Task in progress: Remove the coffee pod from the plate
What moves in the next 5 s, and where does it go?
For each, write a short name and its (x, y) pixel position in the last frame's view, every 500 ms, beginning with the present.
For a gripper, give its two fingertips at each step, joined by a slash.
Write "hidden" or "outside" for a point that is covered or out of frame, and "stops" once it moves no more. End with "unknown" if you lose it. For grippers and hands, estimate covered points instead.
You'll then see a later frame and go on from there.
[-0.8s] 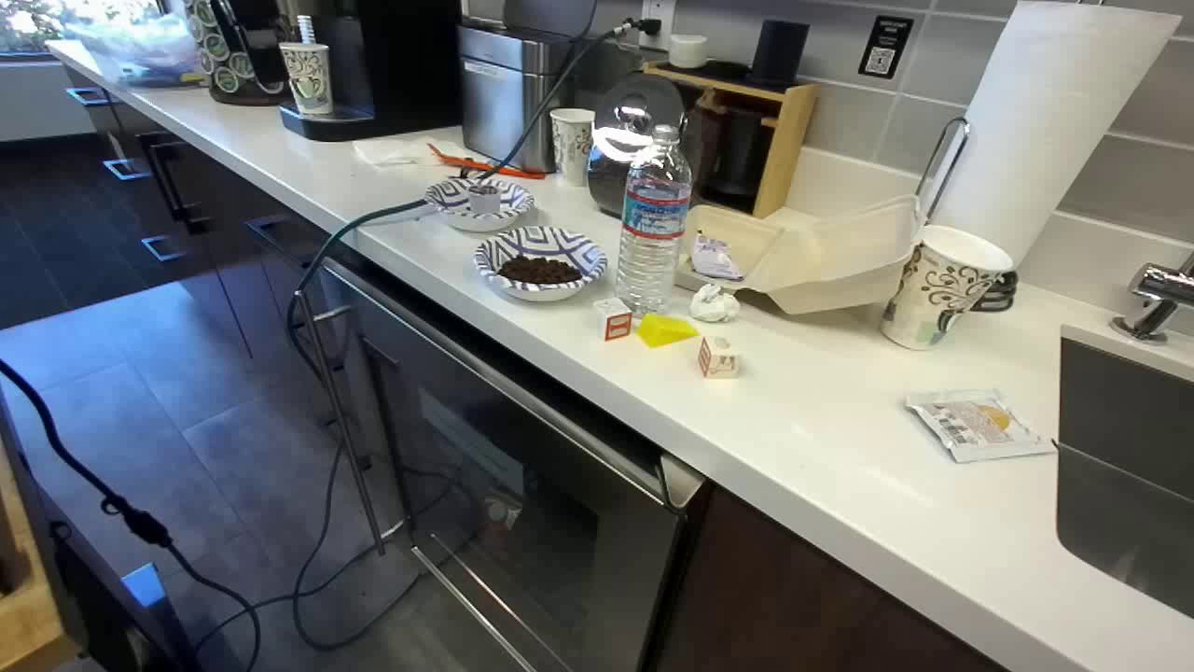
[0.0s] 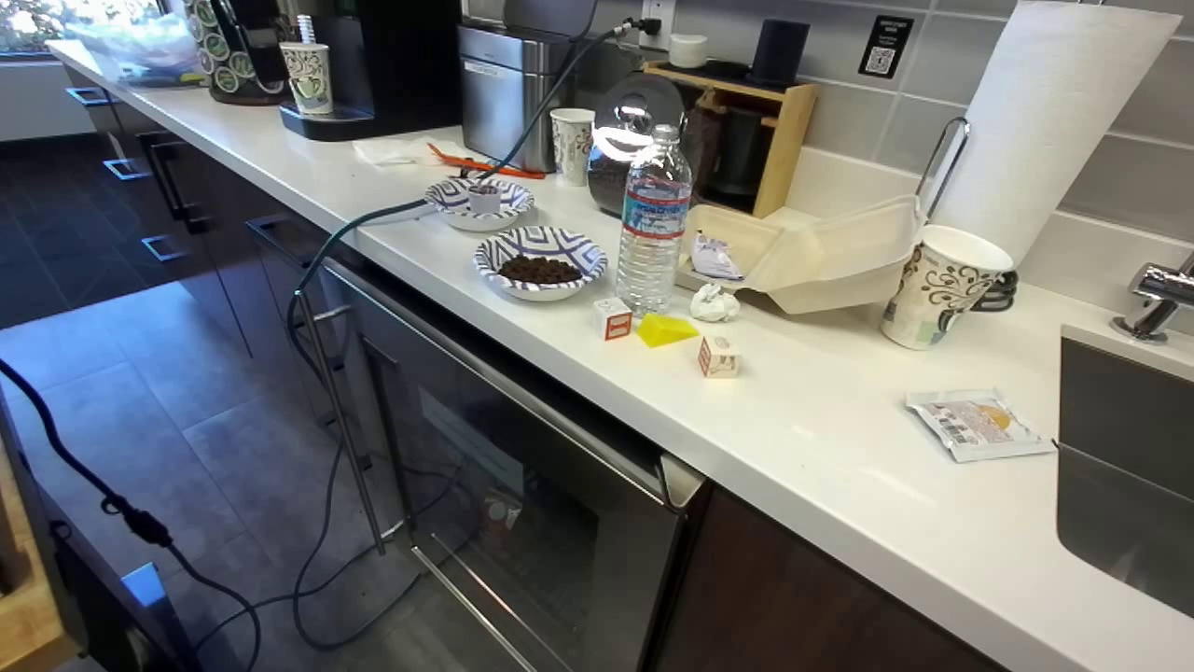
small white coffee pod: (483, 198) (483, 198) (483, 198) (483, 198) (483, 198) (483, 198) (473, 187) (459, 174) (446, 160) (424, 171) (380, 180)
black robot gripper: (271, 91)/(284, 78) (372, 120)/(380, 105) (466, 161)/(453, 144) (479, 185)/(464, 168) (482, 193)/(469, 177) (484, 200)/(473, 185) (473, 187)/(461, 174) (459, 168)/(445, 158) (444, 150)/(429, 142) (424, 158)/(409, 151) (378, 165)/(360, 158)

